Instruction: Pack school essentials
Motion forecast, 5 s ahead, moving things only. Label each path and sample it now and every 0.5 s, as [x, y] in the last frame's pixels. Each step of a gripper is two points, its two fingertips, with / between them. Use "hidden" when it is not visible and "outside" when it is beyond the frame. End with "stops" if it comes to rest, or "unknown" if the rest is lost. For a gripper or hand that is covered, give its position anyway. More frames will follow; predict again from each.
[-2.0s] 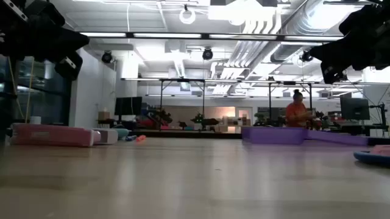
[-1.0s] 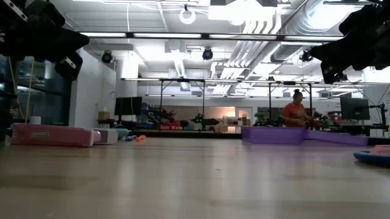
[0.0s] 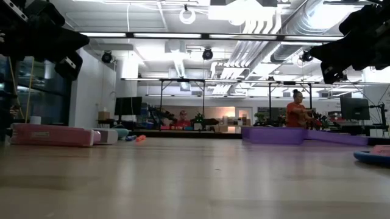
robot's left gripper: [87, 40]/[87, 40] [99, 25]/[99, 24] outside outside outside outside stops
robot's right gripper: [309, 55]/[309, 55] [309, 55]/[309, 55] [309, 55]/[309, 55] [309, 55]/[309, 55] [307, 16]/[307, 16] outside outside outside [332, 17]/[332, 34] outside outside

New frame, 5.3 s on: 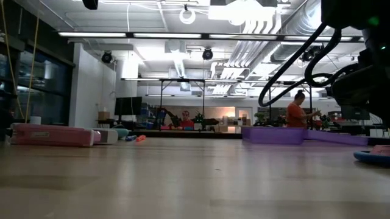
blue-handled scissors: [374, 158] [372, 139] [369, 120] [352, 51] hidden hidden [238, 17] [260, 91] [262, 119] [268, 134] [268, 137]
robot's right gripper: outside outside outside [332, 83]/[332, 83] outside outside [234, 16]/[234, 16] [264, 88]/[264, 88] [267, 116]/[267, 116] [270, 131]/[270, 131] [267, 133]/[267, 133]

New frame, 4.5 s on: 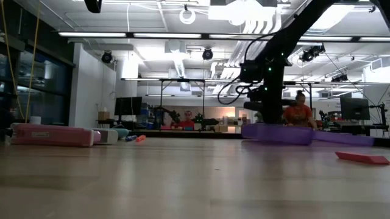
robot's right gripper: [270, 131]/[270, 131] [267, 133]/[267, 133] [262, 132]/[265, 132] [244, 68]/[248, 70] outside/[231, 4] outside/[239, 0] outside outside outside outside outside

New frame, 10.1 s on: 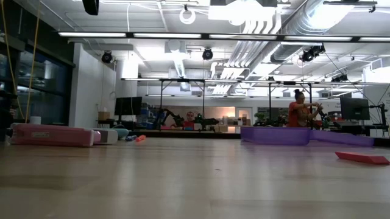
crayon box: hidden hidden [325, 35] [239, 12] [219, 9] [246, 67] [268, 119] [266, 134] [264, 132] [264, 134] [264, 136]
robot's right gripper: outside outside [385, 25]/[385, 25] outside outside [268, 77]/[268, 77] [276, 115]/[276, 115] [273, 126]/[273, 126] [268, 125]/[268, 125] [268, 117]/[265, 115] [272, 56]/[275, 62]

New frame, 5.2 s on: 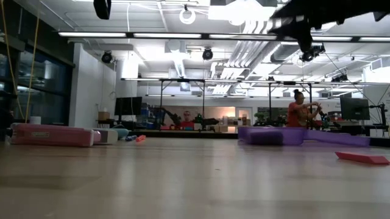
robot's left gripper: outside outside outside [147, 54]/[151, 50] [123, 126]/[134, 125] [118, 139]/[131, 139] [122, 141]/[133, 140] [121, 140]/[131, 140] [126, 140]/[129, 140] stops
robot's right gripper: [266, 16]/[266, 28] outside outside outside/[260, 1] outside/[260, 2] outside/[260, 6] outside/[260, 8] stops

